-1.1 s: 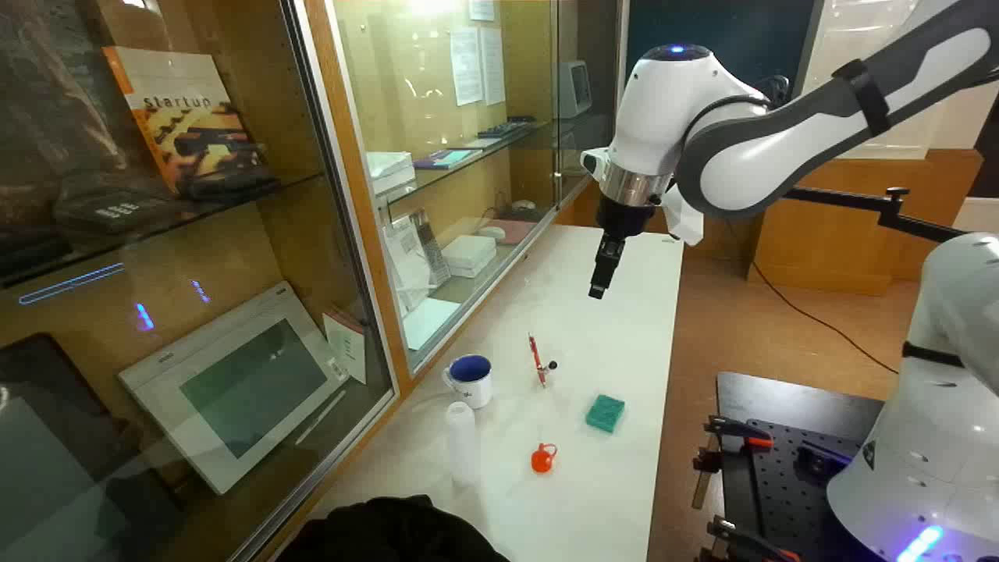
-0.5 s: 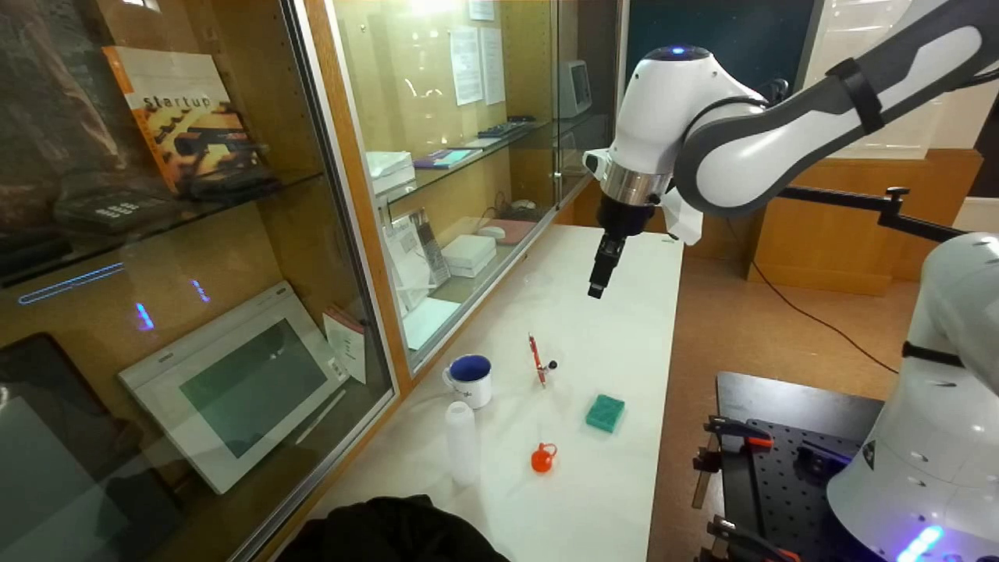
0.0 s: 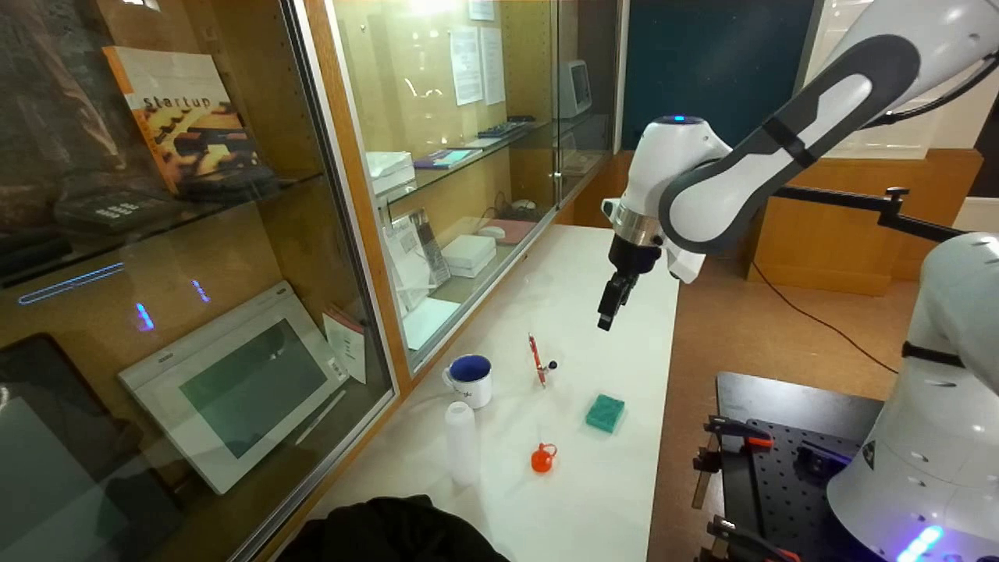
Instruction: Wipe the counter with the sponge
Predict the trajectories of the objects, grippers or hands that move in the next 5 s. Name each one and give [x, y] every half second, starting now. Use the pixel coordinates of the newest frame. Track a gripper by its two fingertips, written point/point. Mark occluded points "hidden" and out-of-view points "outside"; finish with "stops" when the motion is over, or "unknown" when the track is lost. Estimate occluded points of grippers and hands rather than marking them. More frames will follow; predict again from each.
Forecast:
green sponge: [606, 412] [606, 412] [606, 412] [606, 412] [606, 412] [606, 412] [604, 412] [601, 413] [585, 426] [569, 448] [582, 437]
gripper: [617, 302]/[603, 326] [628, 337]/[613, 359] [624, 361]/[609, 384] [626, 363]/[609, 385] [618, 374]/[600, 397] [614, 389]/[595, 412] [610, 401]/[598, 416] [600, 409]/[597, 412] [580, 418]/[578, 421] [560, 450]/[559, 453] [574, 436]/[573, 439]

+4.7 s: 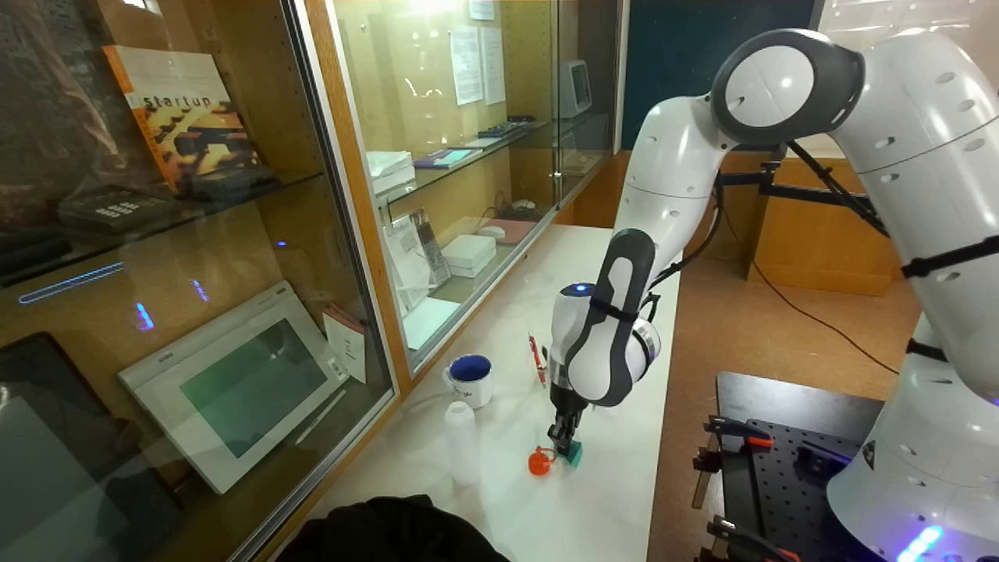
green sponge: [570, 451] [589, 429] [611, 411] [616, 412] [604, 432] [601, 442] [599, 452] [626, 430] [622, 414] [597, 409] [588, 410]
gripper: [564, 448]/[563, 451] [584, 428]/[582, 430] [617, 401]/[614, 403] [617, 402]/[615, 404] [600, 433]/[598, 435] [586, 462]/[585, 465] [589, 459]/[588, 462] [623, 429]/[622, 432] [629, 408]/[627, 410] [594, 407]/[592, 409] [585, 405]/[580, 410]

